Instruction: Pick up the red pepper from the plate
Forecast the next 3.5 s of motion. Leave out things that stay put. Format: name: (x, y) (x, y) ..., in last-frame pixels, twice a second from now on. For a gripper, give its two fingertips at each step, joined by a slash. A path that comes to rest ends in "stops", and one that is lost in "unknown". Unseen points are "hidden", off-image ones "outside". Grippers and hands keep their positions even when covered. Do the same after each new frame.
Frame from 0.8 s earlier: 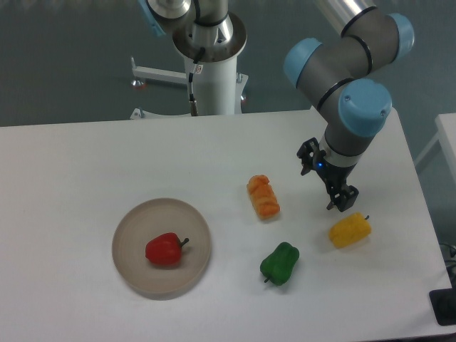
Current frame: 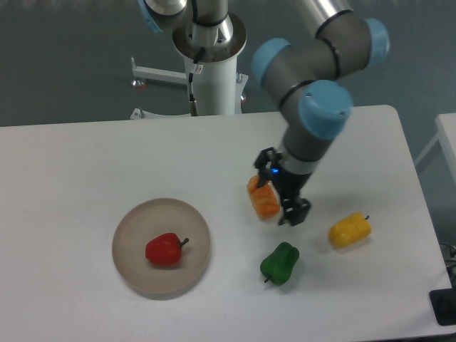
red pepper: (165, 249) (165, 249) (165, 249) (165, 249) (168, 249) (198, 235) (259, 207) (318, 187)
gripper: (295, 218)/(272, 185) (198, 255)/(186, 219) (171, 258)/(162, 222) (168, 263)/(159, 228) (170, 268)/(163, 236) (195, 252)/(190, 242) (269, 212)/(261, 204) (327, 191)/(321, 184)

